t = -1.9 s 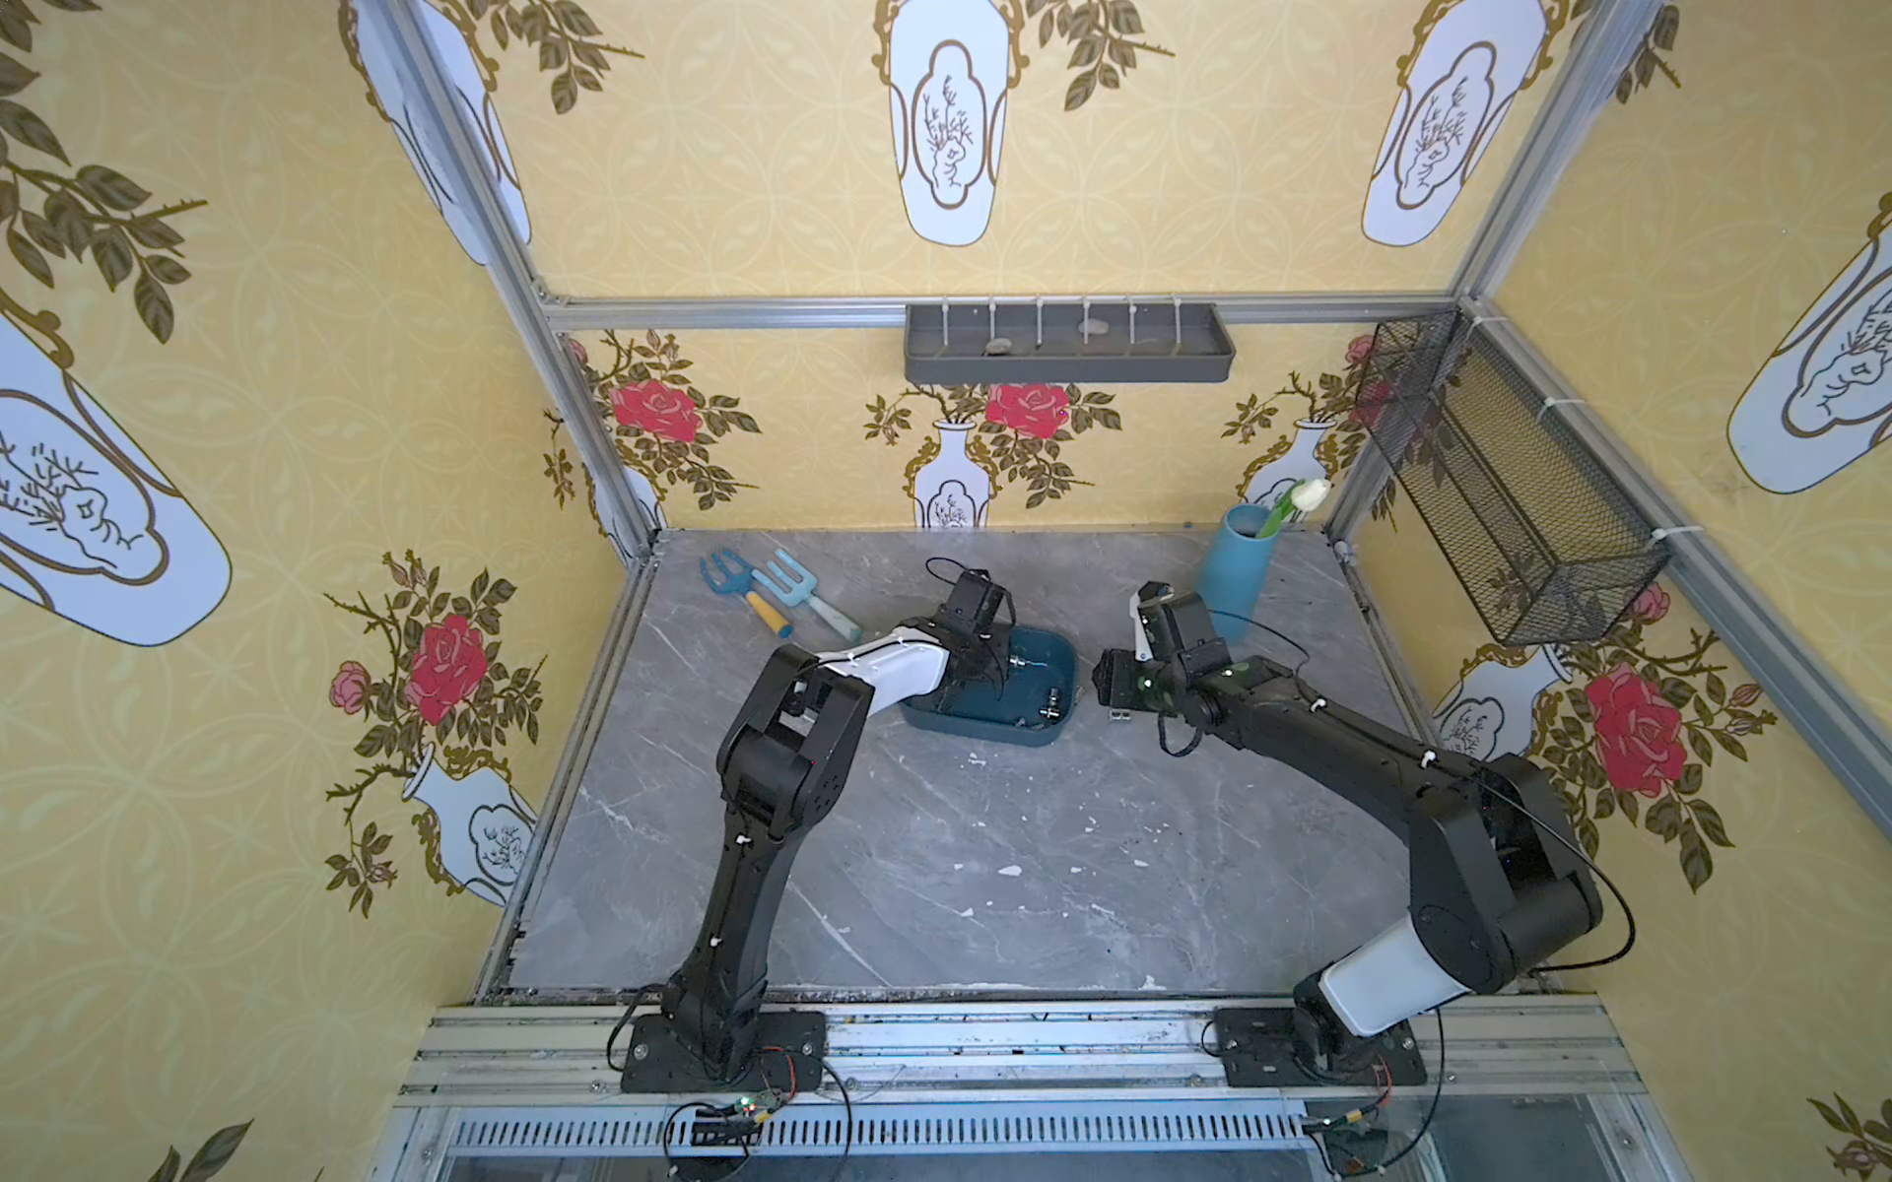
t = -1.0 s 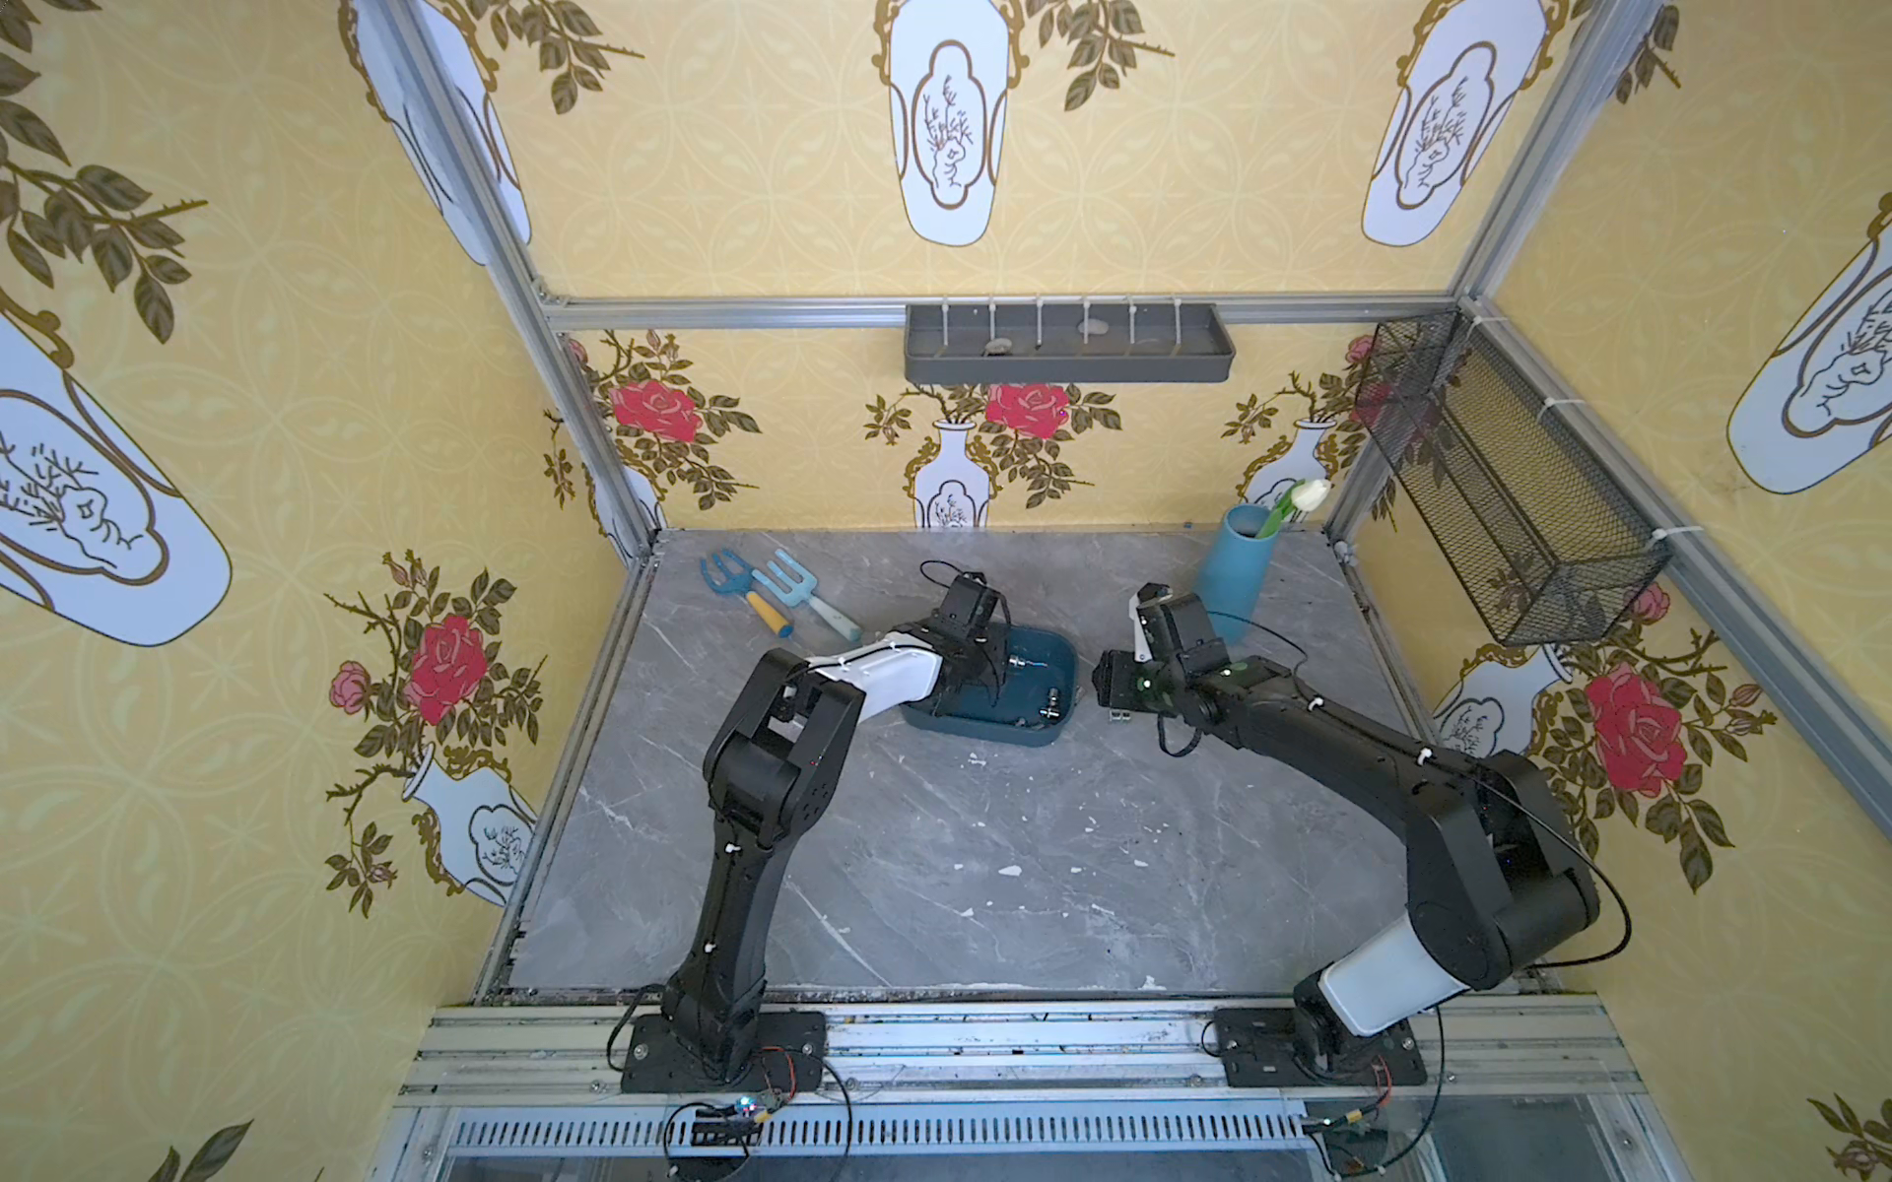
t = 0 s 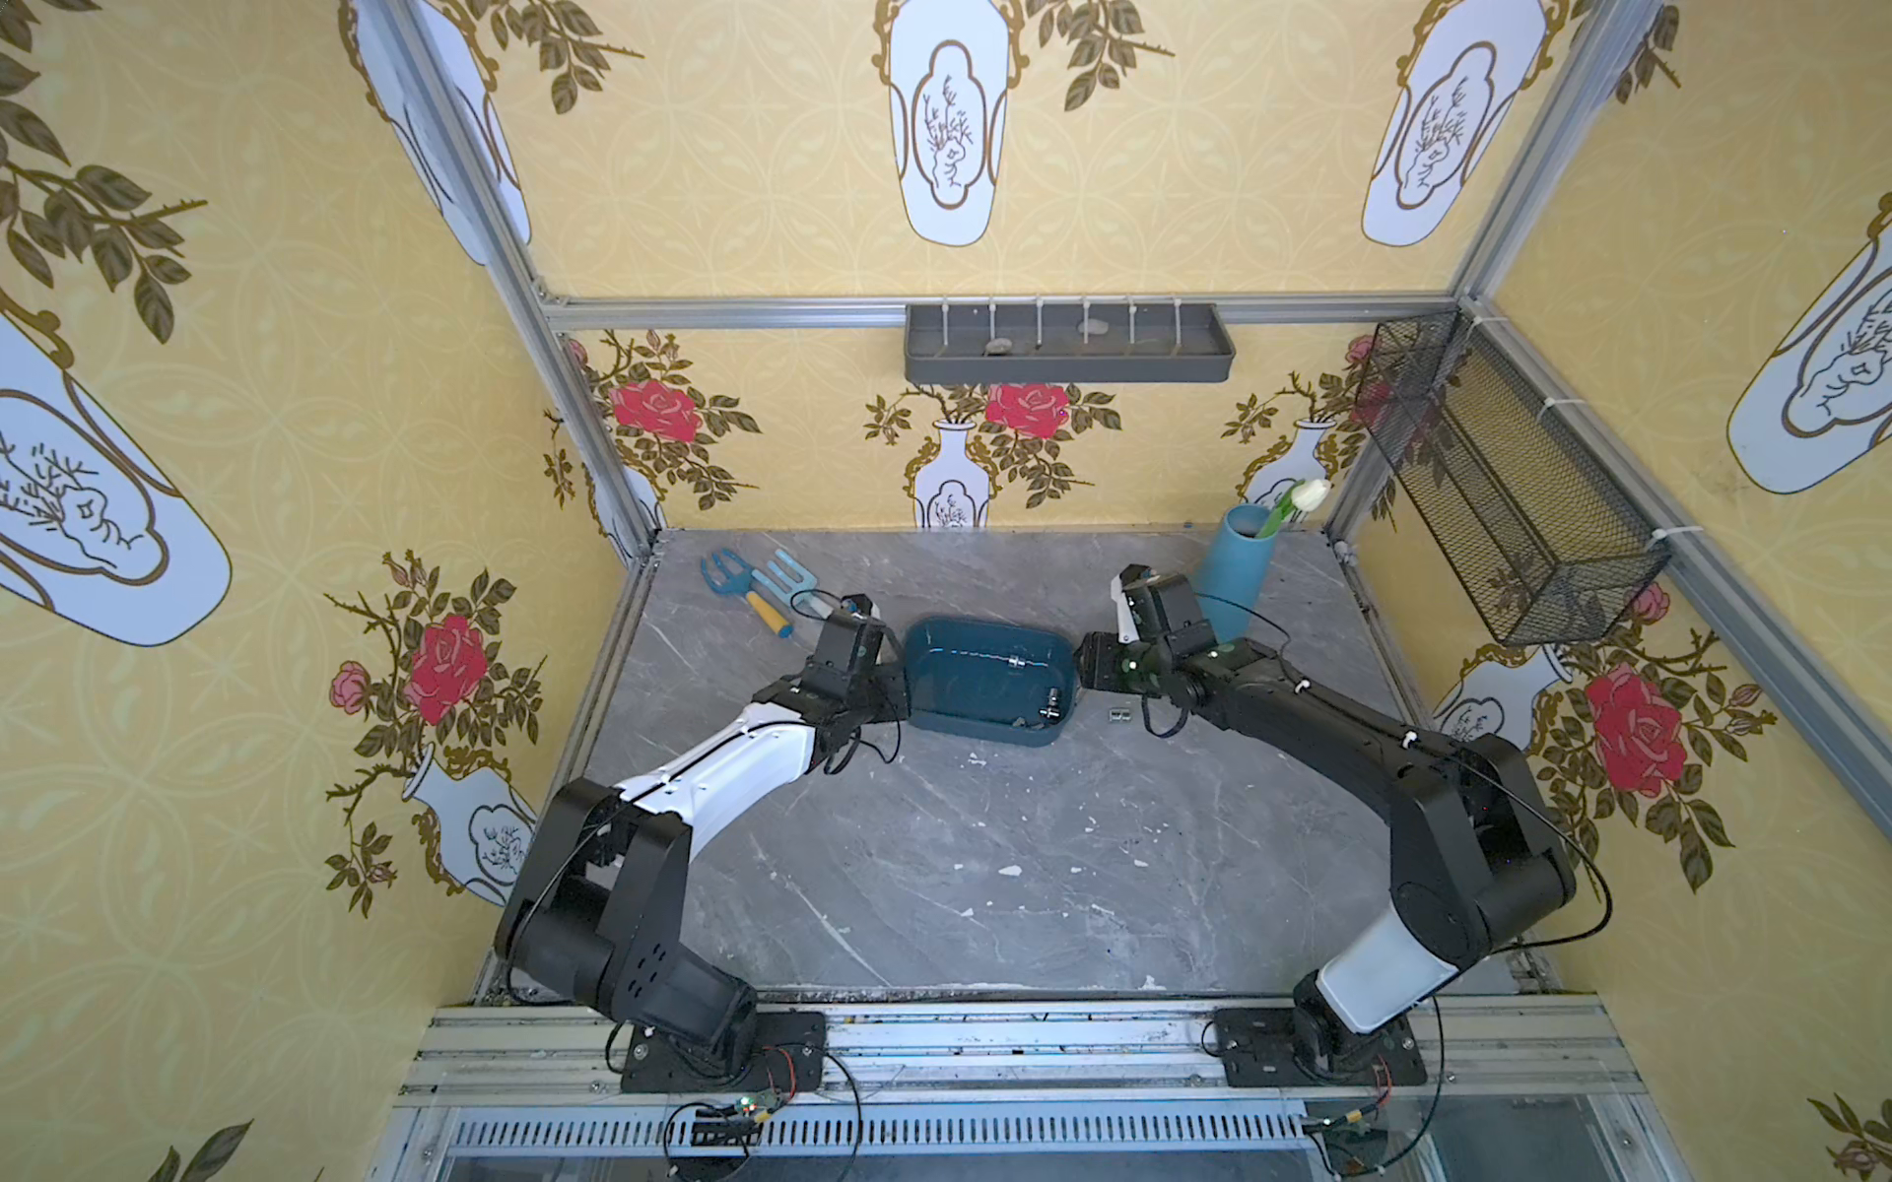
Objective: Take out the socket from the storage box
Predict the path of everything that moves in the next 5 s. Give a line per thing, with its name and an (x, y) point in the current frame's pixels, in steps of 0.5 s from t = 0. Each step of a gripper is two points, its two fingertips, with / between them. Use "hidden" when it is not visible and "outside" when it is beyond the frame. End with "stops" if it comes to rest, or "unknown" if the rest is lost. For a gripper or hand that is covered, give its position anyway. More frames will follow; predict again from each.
robot's left gripper: (882, 686)/(901, 685) (847, 747)/(865, 744) (846, 745)/(864, 741) (844, 748)/(863, 744) (836, 737)/(867, 731) (823, 714)/(864, 706) (822, 711)/(863, 703) (820, 708)/(861, 701) (819, 707)/(861, 701) (836, 696)/(879, 690) (841, 689)/(883, 683)
robot's right gripper: (1075, 659)/(1112, 662) (1029, 648)/(1066, 649) (1007, 649)/(1043, 654) (998, 655)/(1035, 660) (996, 659)/(1034, 665) (995, 659)/(1032, 664) (1000, 657)/(1034, 660) (1004, 657)/(1033, 660) (1010, 653)/(1026, 655) stops

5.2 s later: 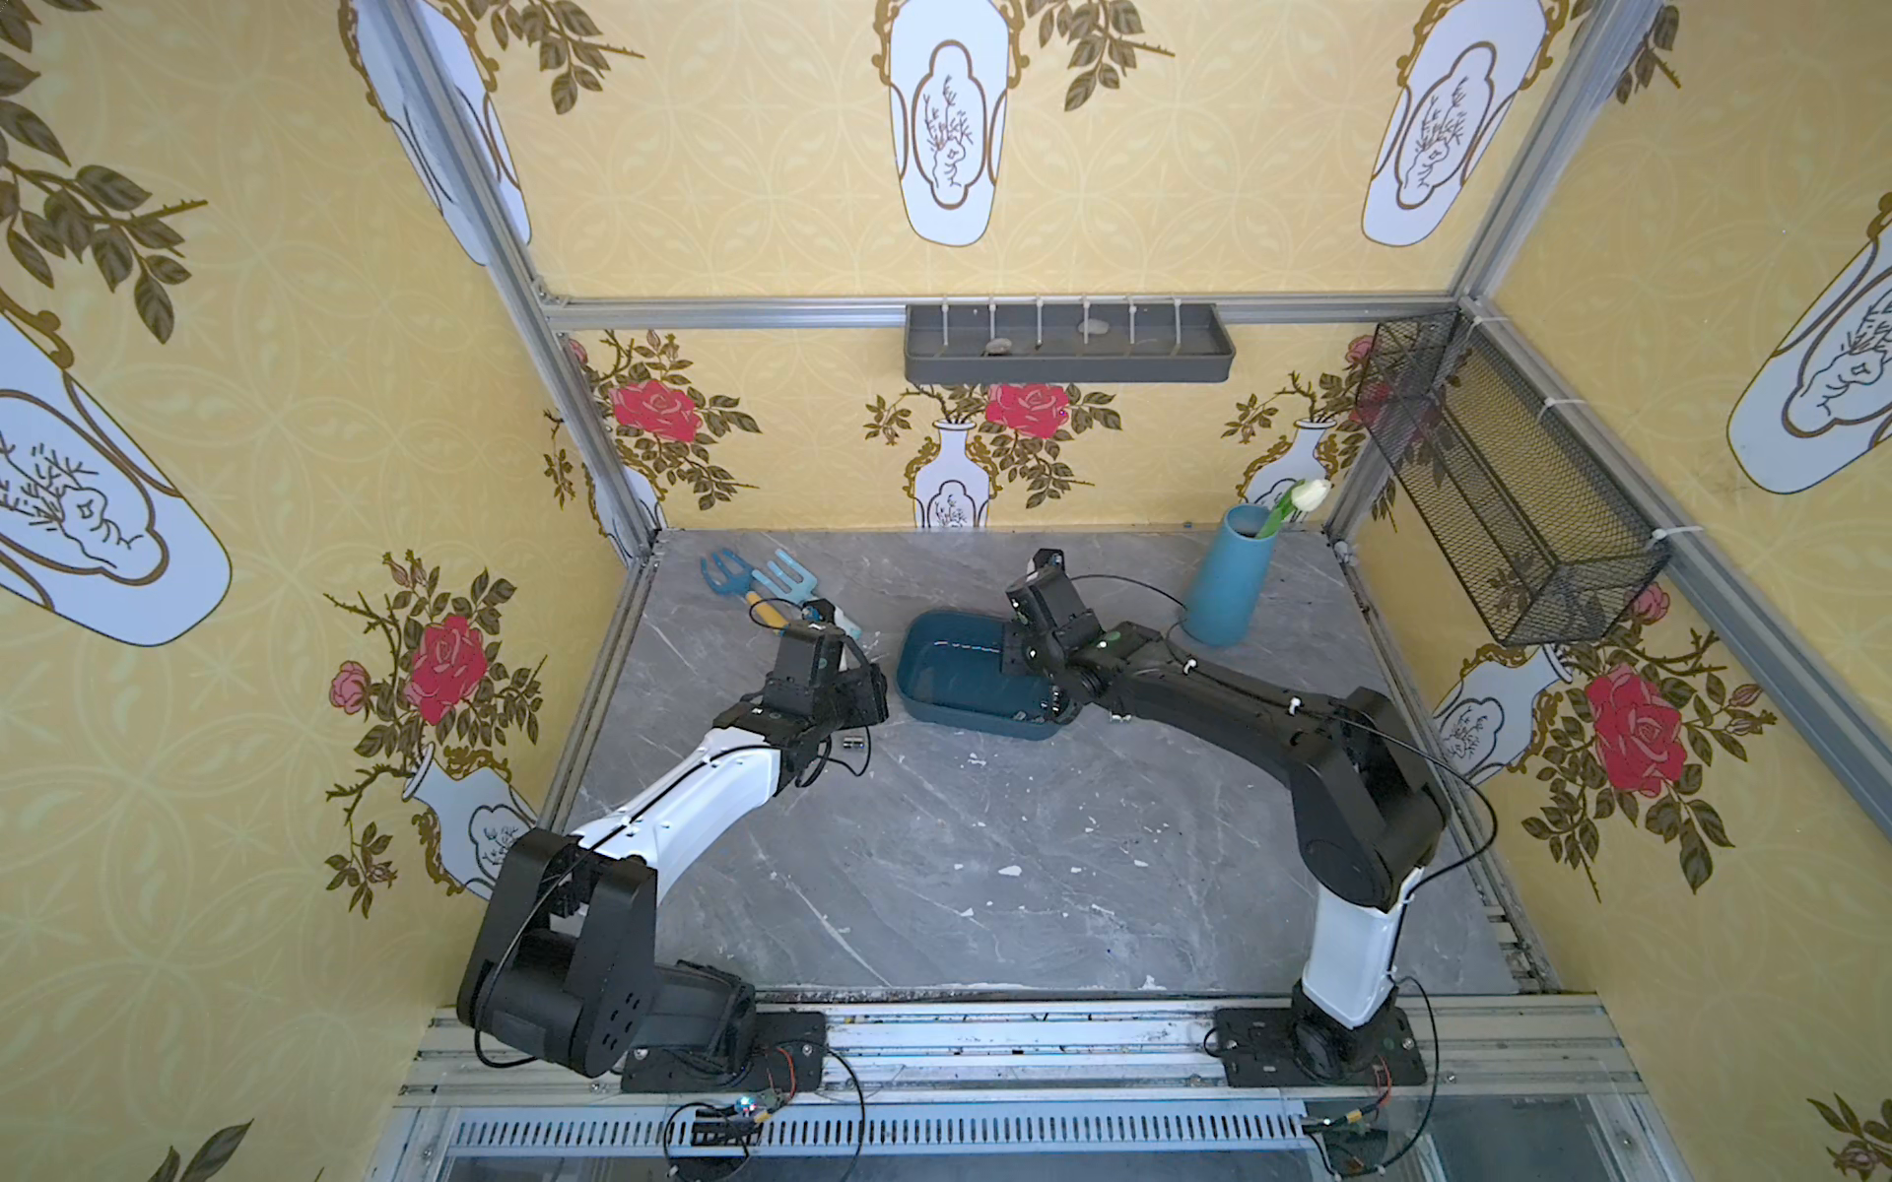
robot's left gripper: (841, 689)/(884, 682) (847, 683)/(888, 676) (850, 682)/(892, 676) (852, 684)/(893, 678) (854, 677)/(896, 671) (918, 641)/(961, 639) (959, 661)/(1004, 664) (950, 668)/(1001, 676) (949, 689)/(999, 702) (942, 707)/(990, 721) (939, 686)/(987, 697)
robot's right gripper: (1014, 637)/(1031, 638) (1122, 674)/(1139, 676) (1143, 723)/(1160, 727) (1141, 735)/(1160, 739) (1135, 719)/(1166, 726) (1118, 660)/(1155, 669) (1081, 656)/(1116, 666) (1067, 664)/(1101, 674) (1057, 657)/(1092, 667) (1042, 659)/(1074, 668) (1052, 674)/(1058, 676)

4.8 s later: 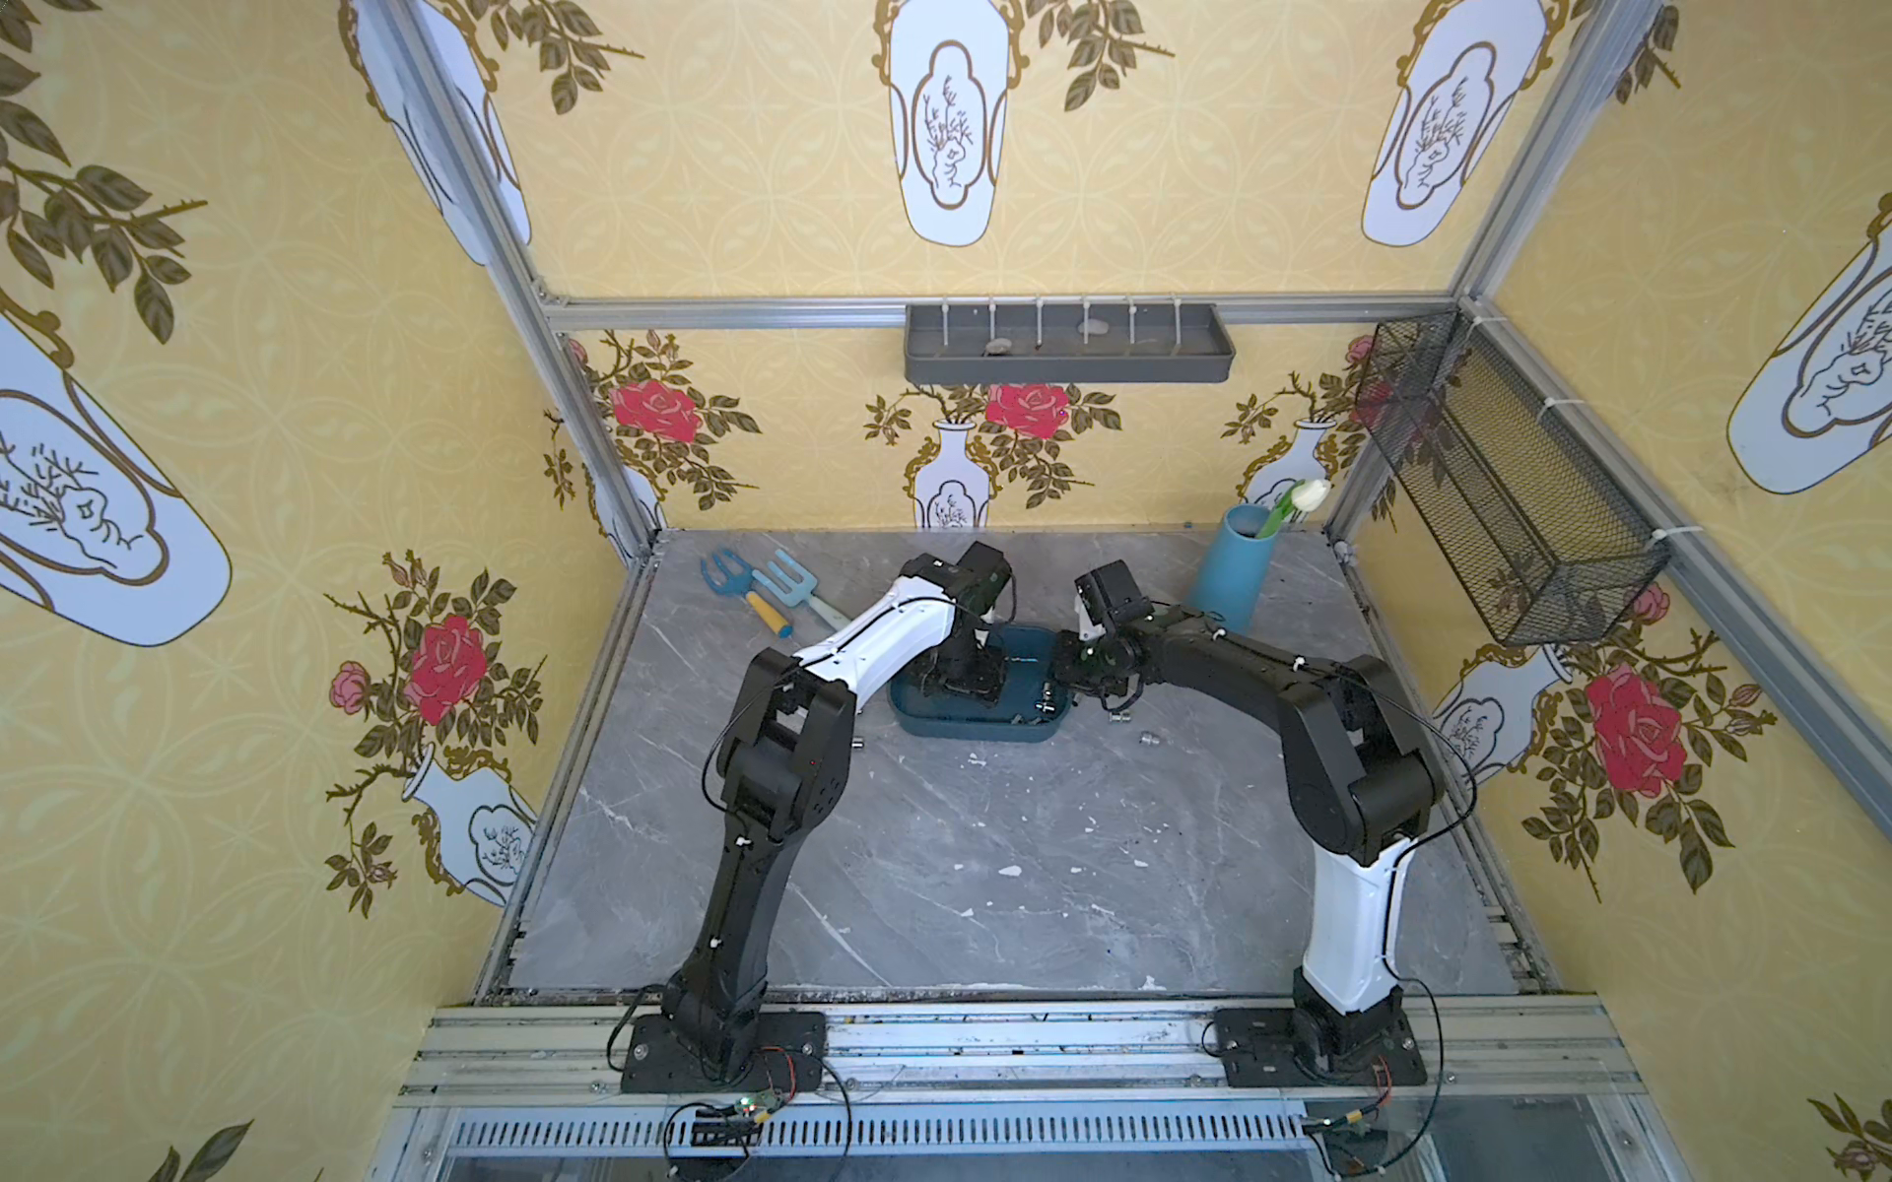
small metal socket: (1017, 718) (998, 716) (983, 706) (966, 701) (943, 709) hidden hidden hidden hidden hidden hidden
small metal socket: (1046, 691) (1034, 689) (1014, 691) (999, 695) stops
robot's left gripper: (941, 692)/(990, 704) (933, 684)/(981, 694) (927, 682)/(977, 691) (921, 685)/(972, 693) (919, 686)/(969, 693) (917, 709)/(966, 716) (917, 737)/(960, 744) (930, 737)/(951, 740) (931, 703)/(954, 706) (917, 708)/(961, 711) (915, 700)/(957, 700)

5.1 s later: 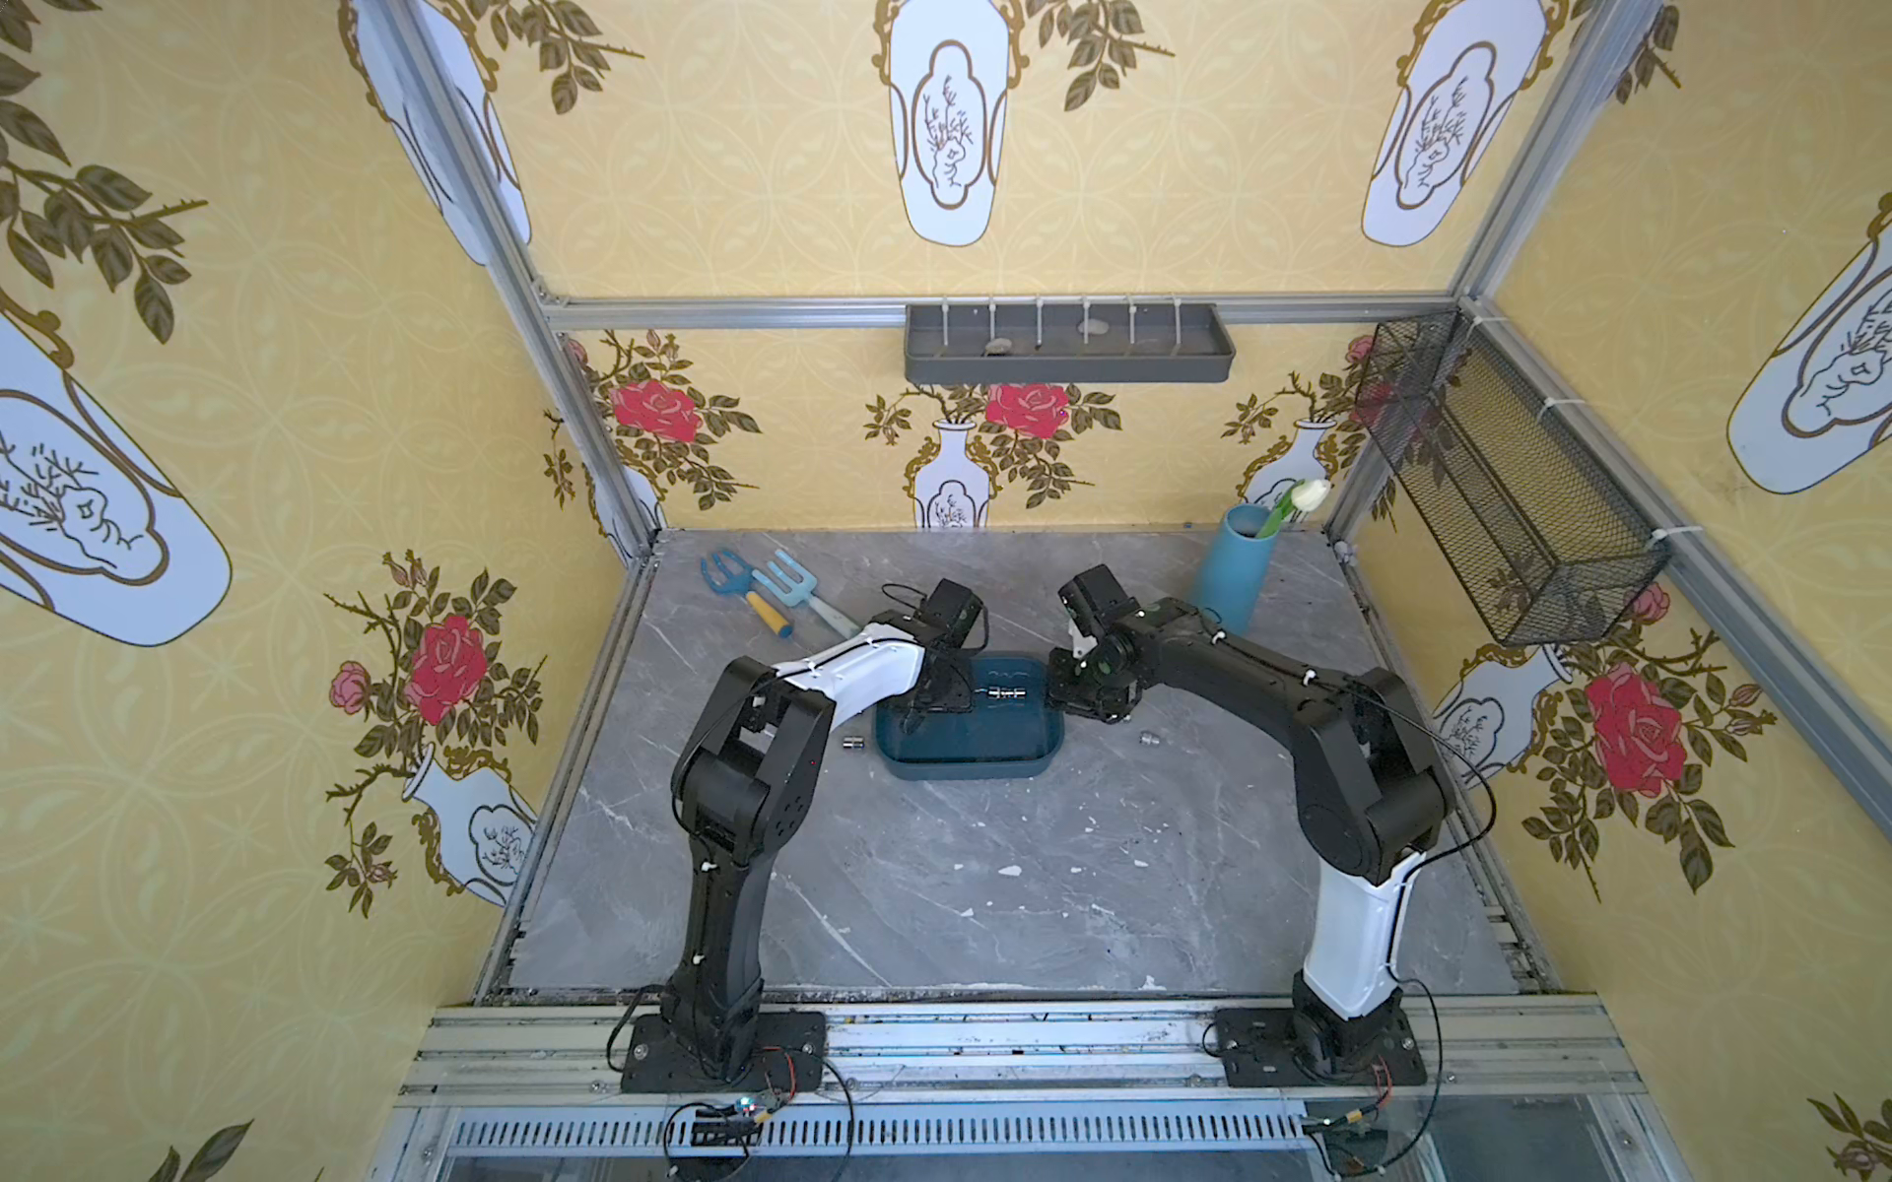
robot's left gripper: (916, 699)/(957, 699) (921, 697)/(963, 700) (940, 693)/(982, 698) (929, 689)/(969, 692) (935, 684)/(964, 687) (944, 679)/(964, 681) (929, 673)/(949, 675) (831, 717)/(853, 713) (809, 768)/(830, 762) (806, 760)/(832, 751) (797, 751)/(836, 737)
robot's right gripper: (1046, 704)/(1067, 709) (1046, 705)/(1065, 709) (1044, 706)/(1064, 711) (1044, 707)/(1064, 711) (1045, 709)/(1064, 713) (1045, 709)/(1063, 713) (1048, 710)/(1066, 714) (1049, 704)/(1068, 707) (1048, 687)/(1068, 690) (1030, 681)/(1053, 683) (1002, 684)/(1031, 686)

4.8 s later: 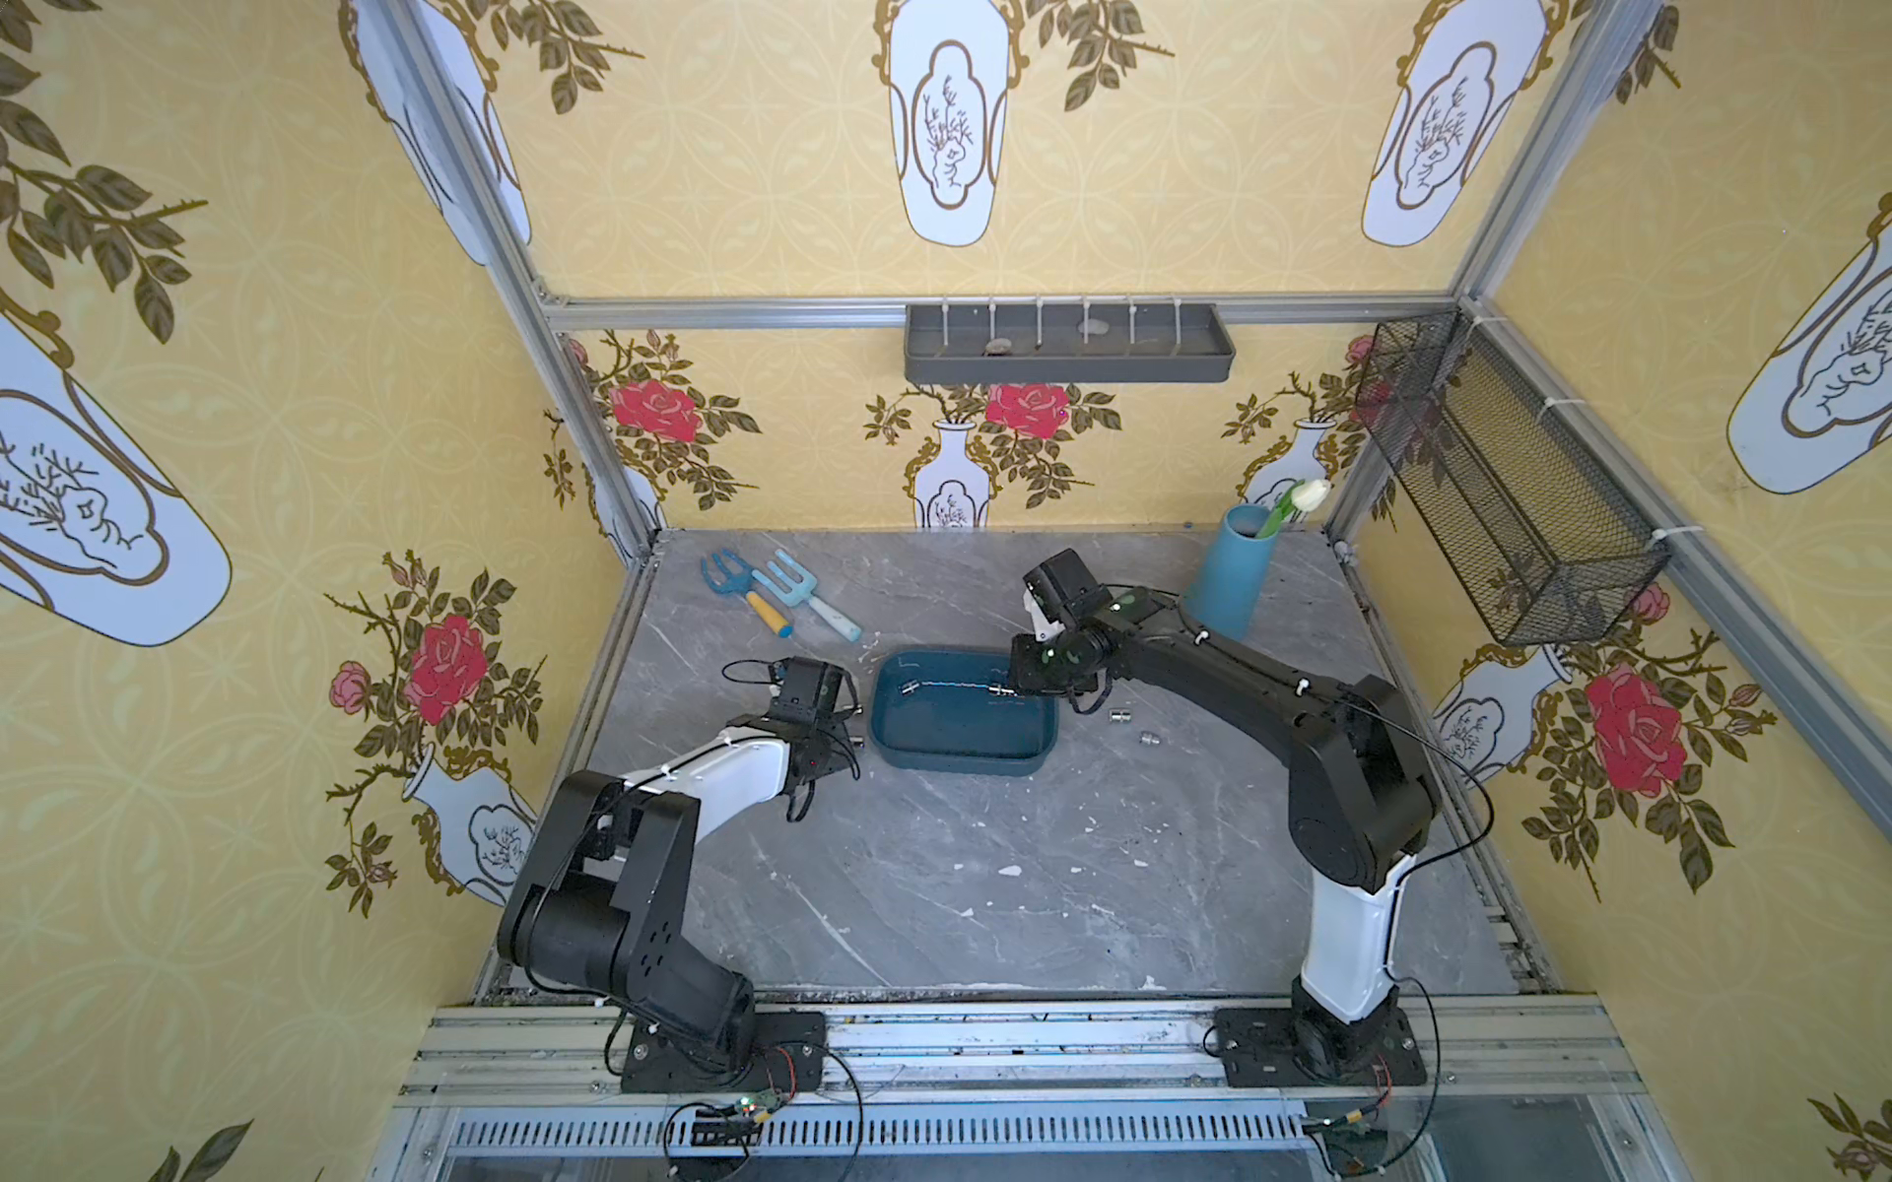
robot's left gripper: (802, 758)/(835, 746) (794, 738)/(836, 724) (792, 727)/(835, 712) (800, 727)/(841, 713) (806, 716)/(839, 705) (809, 713)/(839, 705) (806, 704)/(836, 696) (808, 699)/(828, 694) (825, 732)/(845, 727) (826, 732)/(856, 724) (821, 711)/(855, 702)

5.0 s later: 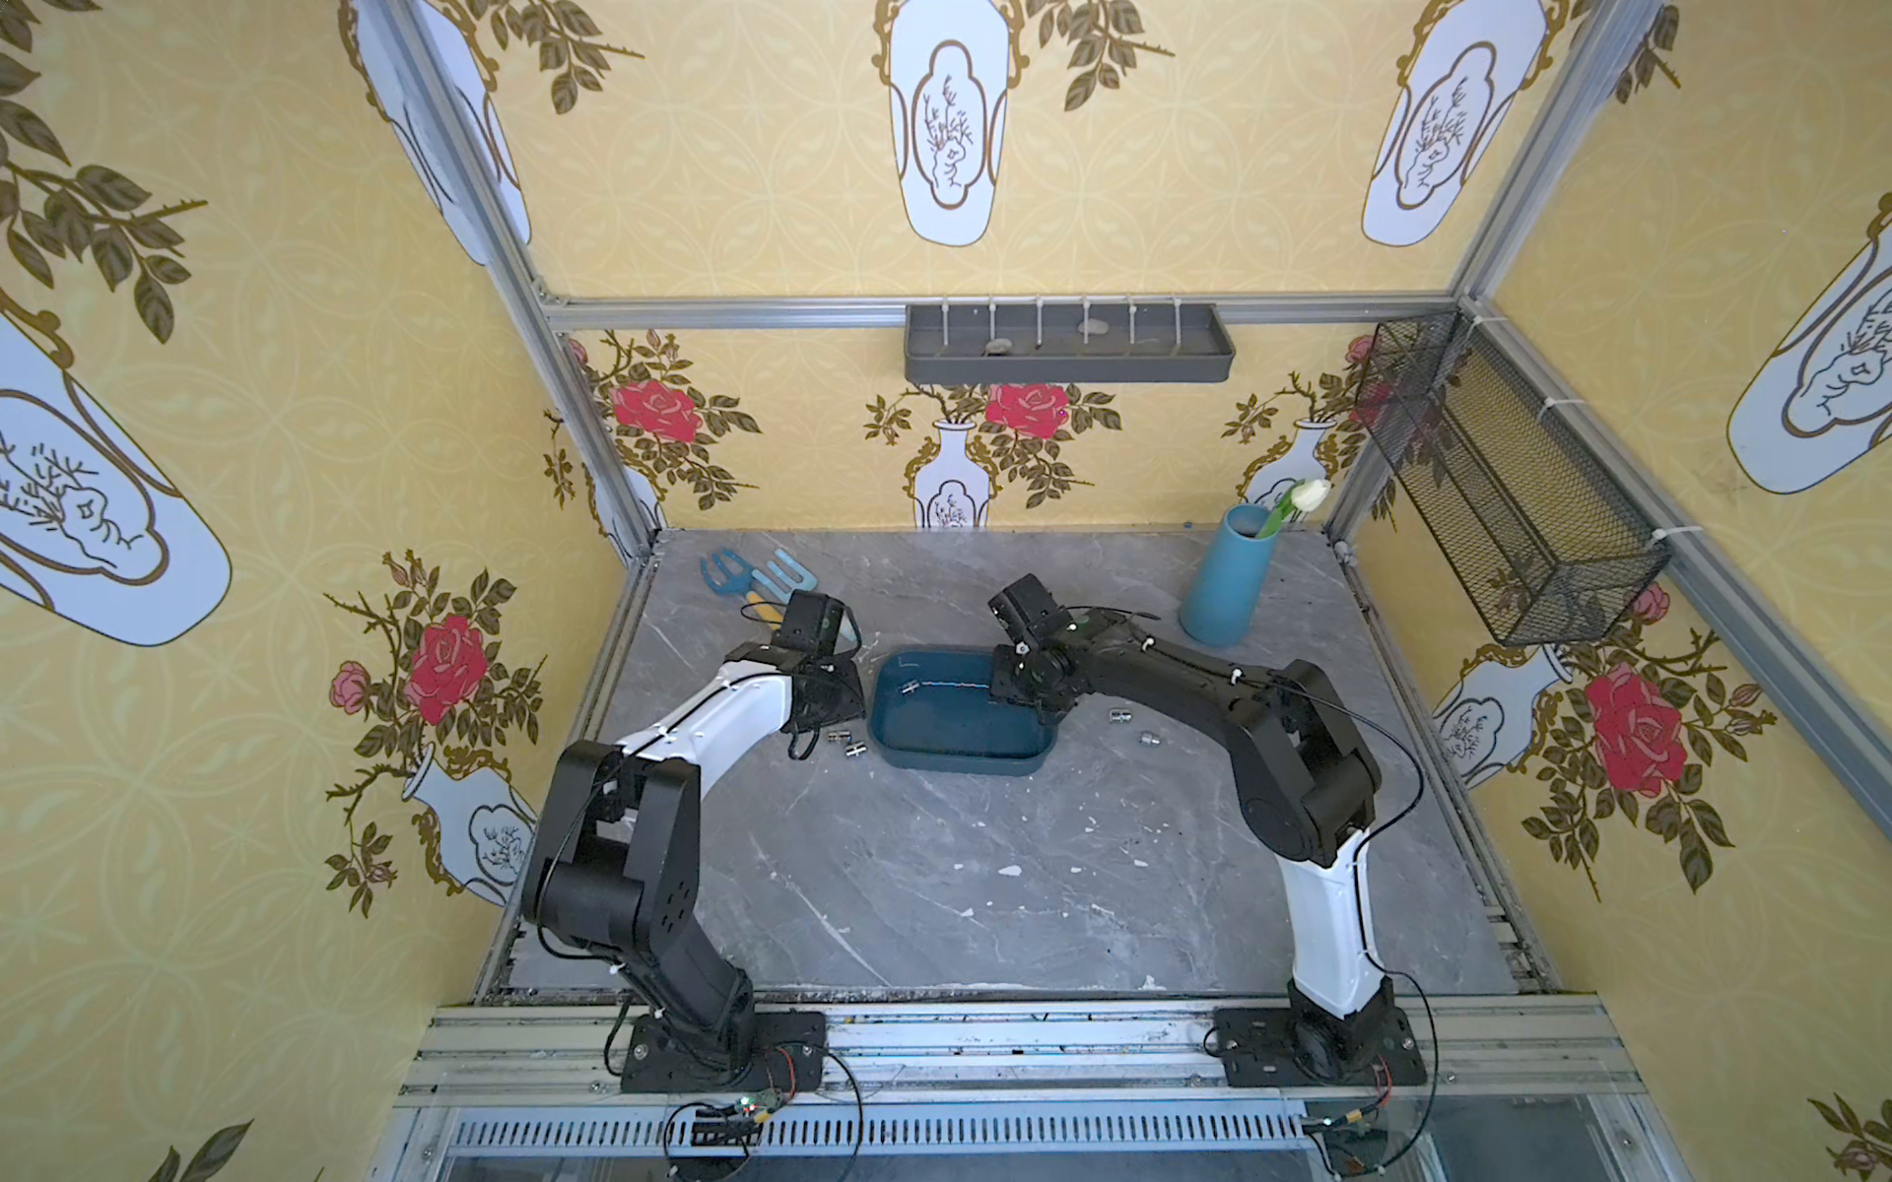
robot's right gripper: (994, 687)/(1027, 693) (984, 686)/(1017, 691) (976, 687)/(1007, 691) (975, 683)/(1005, 686) (974, 674)/(1003, 677) (978, 676)/(998, 678) (982, 675)/(999, 677) (1025, 669)/(1043, 670) (1077, 727)/(1094, 727) (1068, 732)/(1089, 729) (1066, 719)/(1101, 715)

